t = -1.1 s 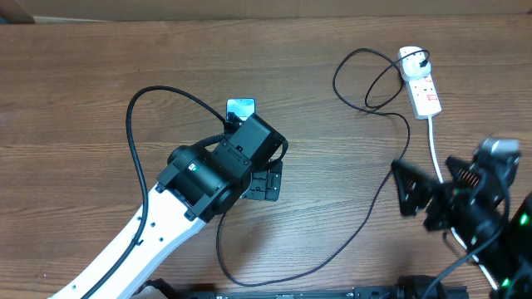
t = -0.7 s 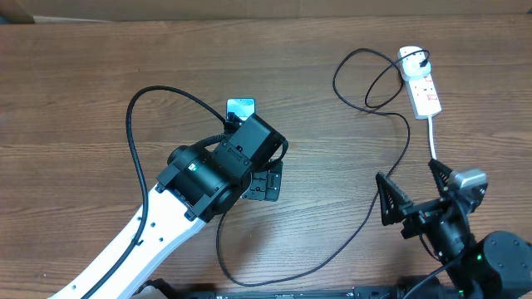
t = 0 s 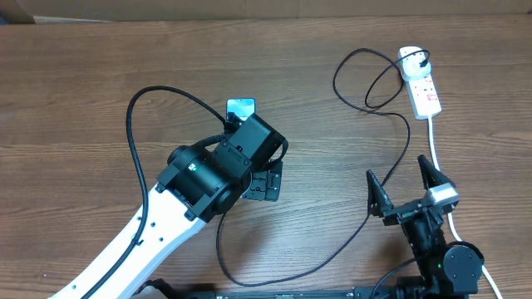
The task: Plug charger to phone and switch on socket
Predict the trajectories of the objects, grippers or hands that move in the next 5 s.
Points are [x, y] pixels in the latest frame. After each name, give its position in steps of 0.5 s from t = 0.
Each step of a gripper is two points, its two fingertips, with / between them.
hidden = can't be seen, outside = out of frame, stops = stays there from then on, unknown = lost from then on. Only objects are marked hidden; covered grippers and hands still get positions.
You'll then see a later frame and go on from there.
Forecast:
robot's left gripper: [222, 171]/[270, 177] [221, 171]/[270, 177] [222, 171]/[270, 177] [222, 171]/[270, 177] [222, 171]/[270, 177] [227, 162]/[275, 170] [222, 153]/[266, 163] [175, 180]/[217, 183] [153, 184]/[197, 185] [149, 174]/[192, 178] [148, 172]/[190, 174]

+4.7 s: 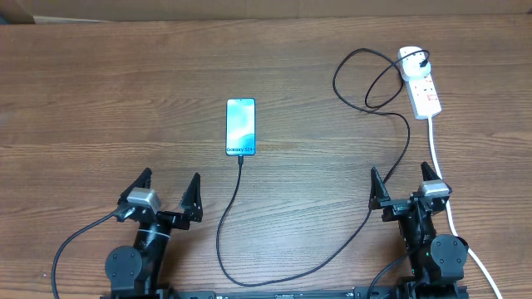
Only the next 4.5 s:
robot's left gripper: [151, 170]/[194, 175] [141, 177]/[184, 174] [134, 177]/[180, 175] stops

